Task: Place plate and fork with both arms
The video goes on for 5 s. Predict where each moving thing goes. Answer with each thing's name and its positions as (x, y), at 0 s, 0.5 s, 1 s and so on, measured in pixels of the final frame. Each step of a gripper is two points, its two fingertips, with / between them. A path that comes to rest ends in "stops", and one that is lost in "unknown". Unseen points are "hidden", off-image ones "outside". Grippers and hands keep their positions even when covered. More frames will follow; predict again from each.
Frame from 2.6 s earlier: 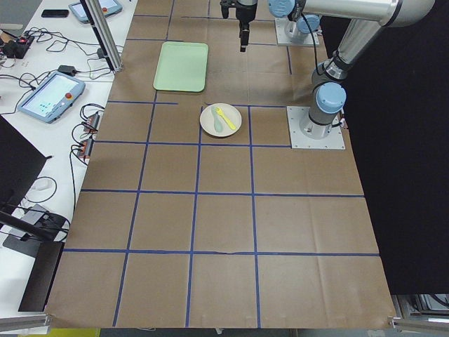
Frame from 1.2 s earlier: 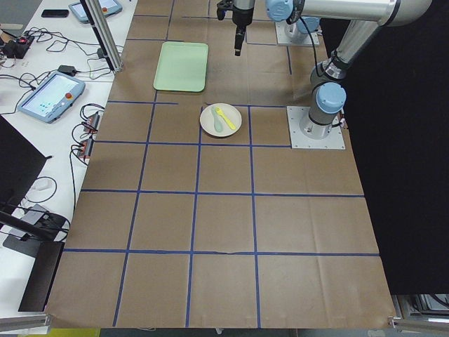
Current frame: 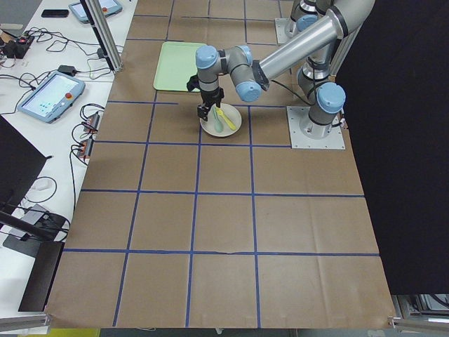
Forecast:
round cream plate: (220, 120) (220, 120) (220, 120) (220, 120) (220, 119) (218, 114) (216, 108) (212, 101) (201, 87) (190, 74) (181, 65)
yellow plastic fork: (225, 118) (225, 118) (225, 118) (225, 117) (225, 117) (222, 112) (220, 106) (216, 100) (204, 85) (192, 72) (180, 63)
pale green spoon: (217, 121) (217, 121) (217, 121) (217, 121) (217, 120) (215, 116) (213, 110) (211, 106) hidden hidden (177, 67)
robot's left gripper: (208, 117)/(219, 104) (201, 131)/(213, 119) (201, 135)/(210, 124) (203, 136)/(211, 126) (208, 132)/(210, 130) (209, 131)/(210, 130) (210, 126)/(210, 126) (208, 119)/(208, 118) (203, 106)/(203, 105) (192, 90)/(192, 89) (185, 82)/(185, 81)

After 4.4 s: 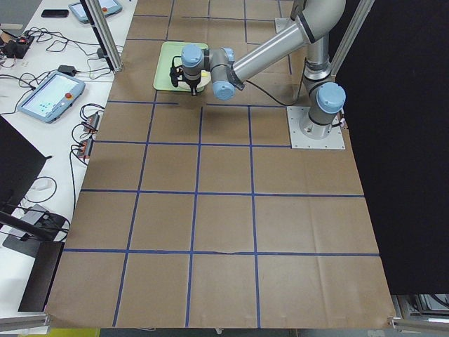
round cream plate: (192, 77) (183, 67) stops
yellow plastic fork: (194, 74) (183, 65) (179, 63) stops
robot's left gripper: (195, 93)/(195, 92) (186, 84)/(186, 83) (187, 79)/(186, 78) (185, 82)/(185, 81) (186, 81)/(185, 79) (187, 83)/(185, 71) (198, 72)/(197, 57) (223, 59)/(221, 45) (241, 48)/(239, 34) (246, 40)/(245, 26) (249, 39)/(247, 25)
robot's right gripper: outside outside outside outside outside outside outside outside outside outside (194, 14)/(195, 4)

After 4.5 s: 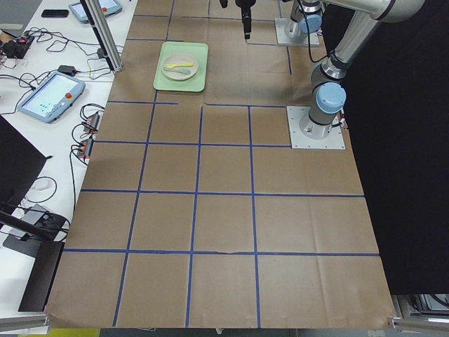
robot's left gripper: (247, 40)/(245, 26) (249, 39)/(247, 25) (247, 42)/(246, 28) (241, 45)/(239, 31) (234, 46)/(235, 33) stops
robot's right gripper: outside (194, 15)/(194, 5) (186, 37)/(186, 27) (176, 50)/(177, 40) (179, 61)/(179, 51) (179, 64)/(180, 58) (180, 65)/(181, 60) (181, 68)/(181, 62) (181, 68)/(181, 63) (181, 66)/(181, 64) (179, 63)/(179, 61)

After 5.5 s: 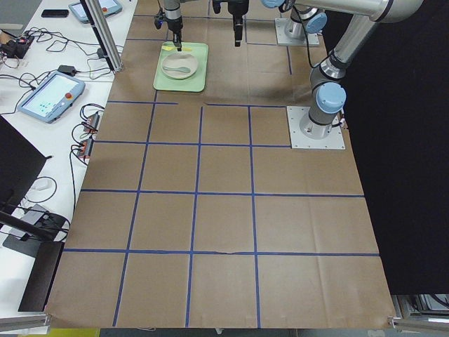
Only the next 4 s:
robot's left gripper: (237, 47)/(236, 33) (237, 56)/(235, 42) (240, 61)/(237, 47) stops
robot's right gripper: (179, 53)/(179, 51) (180, 44)/(180, 42) (183, 45)/(184, 43) (184, 49)/(185, 47) (182, 46)/(184, 38) (189, 27)/(190, 17) (206, 6)/outside outside outside

